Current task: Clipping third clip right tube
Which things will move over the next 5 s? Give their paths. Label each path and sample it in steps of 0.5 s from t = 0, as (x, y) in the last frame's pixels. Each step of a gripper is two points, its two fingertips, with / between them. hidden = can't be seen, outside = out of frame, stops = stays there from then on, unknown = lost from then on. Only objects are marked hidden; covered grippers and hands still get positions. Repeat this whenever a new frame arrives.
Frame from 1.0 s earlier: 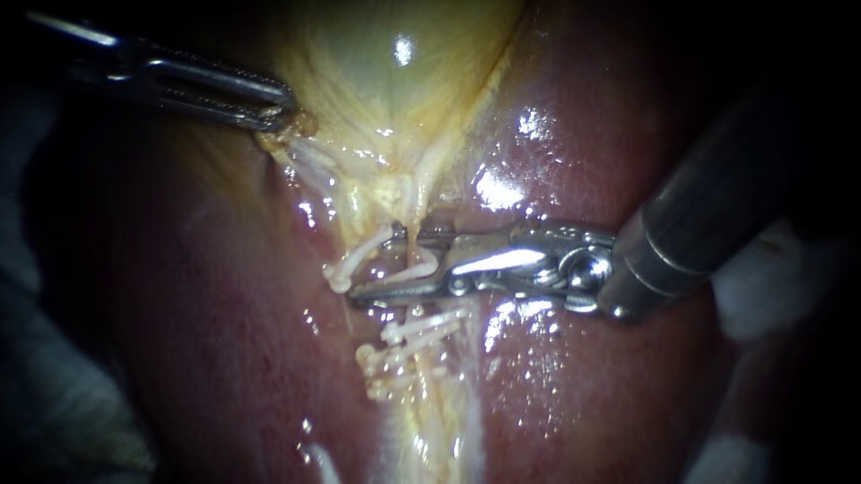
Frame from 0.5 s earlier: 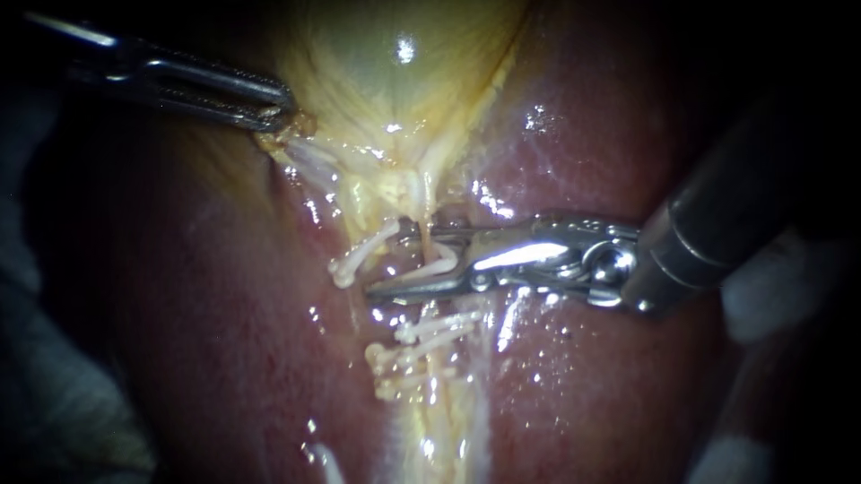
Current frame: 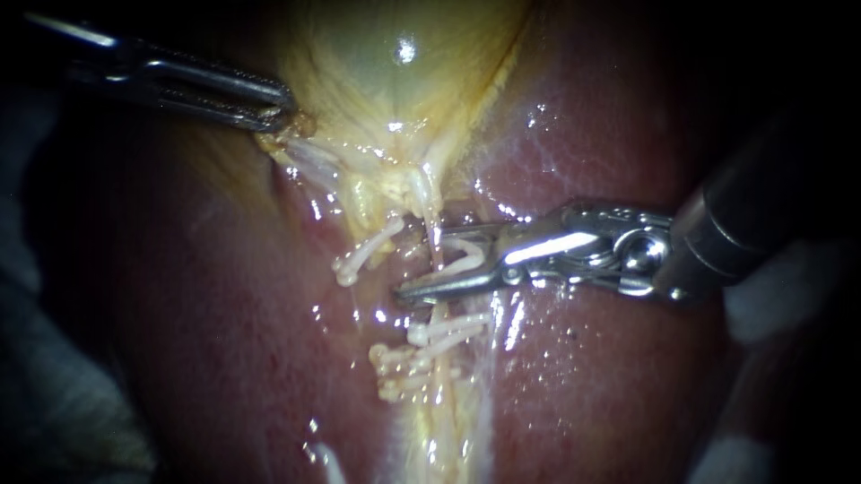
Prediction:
white surgical clip: (445, 259) (448, 257) (448, 258) (466, 238) (483, 223) (479, 227) (456, 238) (430, 245) (417, 243) (413, 237) (409, 230)
right gripper: (396, 293)/(410, 231) (398, 288)/(408, 225) (397, 293)/(408, 230) (419, 270)/(428, 213) (437, 256)/(447, 200) (432, 259)/(443, 205) (407, 270)/(423, 213) (380, 272)/(394, 219) (367, 265)/(378, 222) (363, 252)/(371, 222) (358, 239)/(363, 222)

